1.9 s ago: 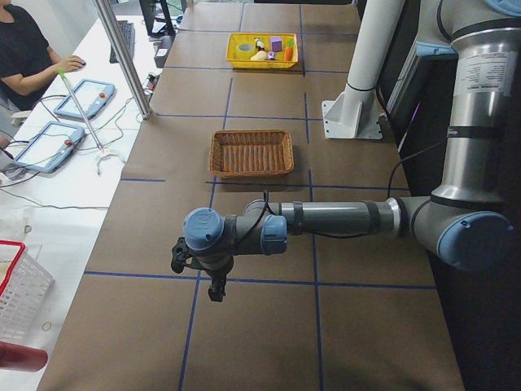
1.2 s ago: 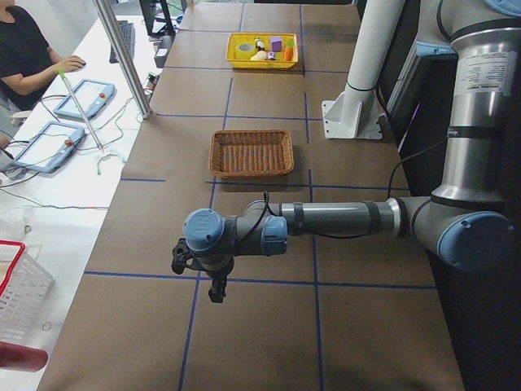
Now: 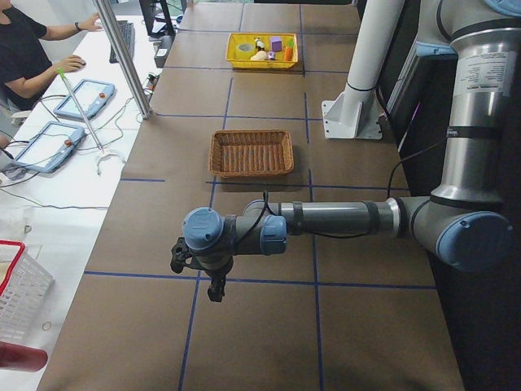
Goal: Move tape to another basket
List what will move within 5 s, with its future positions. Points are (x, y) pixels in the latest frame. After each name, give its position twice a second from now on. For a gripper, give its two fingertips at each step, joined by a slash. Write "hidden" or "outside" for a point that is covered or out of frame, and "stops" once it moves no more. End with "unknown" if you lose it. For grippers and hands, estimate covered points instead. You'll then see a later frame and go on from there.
yellow tape roll: (245, 51) (245, 51) (245, 51) (245, 51) (245, 51) (245, 51) (245, 51) (243, 48) (242, 45) stops
robot's left gripper: (222, 294)/(228, 264) (222, 293)/(228, 263) (221, 293)/(227, 263) (221, 293)/(227, 263) (221, 293)/(227, 263) (221, 293)/(227, 263) (221, 292)/(227, 262) (221, 292)/(227, 262) (221, 292)/(227, 262) (219, 289)/(226, 259) (202, 266)/(209, 237)
robot's right gripper: outside (246, 8)/(246, 1) (246, 20)/(246, 14) (246, 29)/(245, 23) (241, 40)/(240, 33) (240, 48)/(240, 41) (242, 49)/(242, 42) (244, 51)/(243, 43) (243, 50)/(243, 48) (239, 39)/(239, 38) (235, 34)/(235, 33)

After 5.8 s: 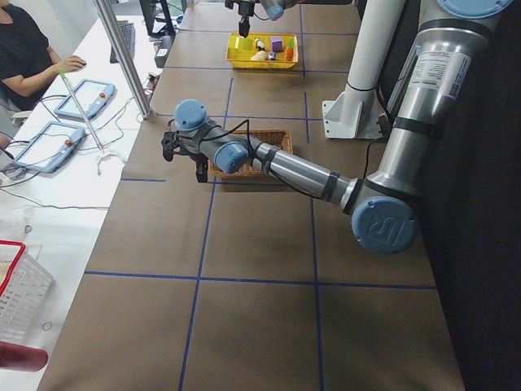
yellow tape roll: (243, 43) (249, 45) (259, 45) (272, 45) (278, 46) (283, 47) (288, 49) (288, 50) (288, 50) (280, 56) (270, 66)
robot's left gripper: (204, 181)/(205, 157) (226, 136)/(222, 113) (247, 102)/(241, 80) (264, 77)/(253, 56) (271, 62)/(258, 42) (279, 57)/(266, 38) (283, 53)/(270, 35) (286, 51)/(273, 33) (286, 50)/(274, 34) (281, 45)/(278, 41) (273, 45)/(270, 41)
robot's right gripper: (241, 46)/(242, 46) (247, 48)/(248, 49) (261, 59)/(261, 60) (272, 55)/(273, 58) (278, 53)/(279, 56) (284, 55)/(284, 58) (286, 57)/(287, 60) (287, 57)/(288, 60) (287, 57)/(288, 60) (287, 50)/(289, 62) (285, 48)/(288, 61)

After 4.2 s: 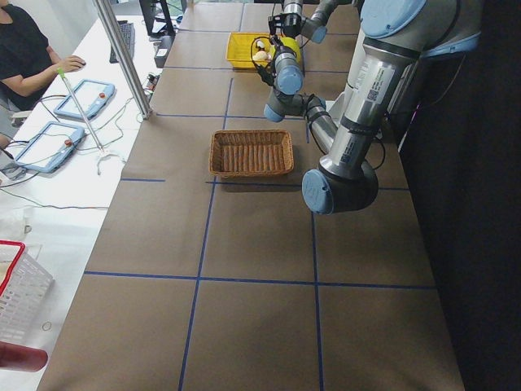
yellow tape roll: (287, 51) (277, 60) (266, 69) (260, 74) hidden hidden hidden (252, 156) stops
robot's left gripper: (284, 48)/(276, 37) (280, 45)/(277, 41) (265, 51)/(262, 46) (247, 82)/(244, 78) (239, 107)/(237, 102) (242, 133)/(241, 128) (251, 147)/(250, 142) (253, 149)/(252, 140) (251, 148)/(250, 129) (233, 164)/(237, 144) (215, 224)/(224, 200)
robot's right gripper: (287, 55)/(288, 61) (287, 48)/(289, 62) (283, 47)/(285, 60) (262, 43)/(266, 51) (243, 42)/(245, 43) (236, 35)/(234, 28) (235, 29)/(232, 21) (235, 28)/(232, 20) (236, 23)/(233, 15) (238, 11)/(235, 4) (250, 4)/outside

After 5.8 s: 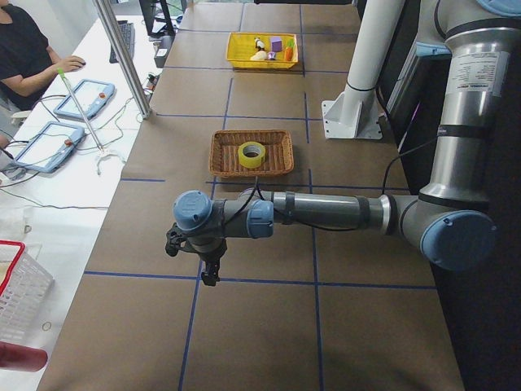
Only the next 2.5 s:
robot's left gripper: (217, 280)/(224, 251) (220, 290)/(227, 260) (228, 296)/(234, 266) stops

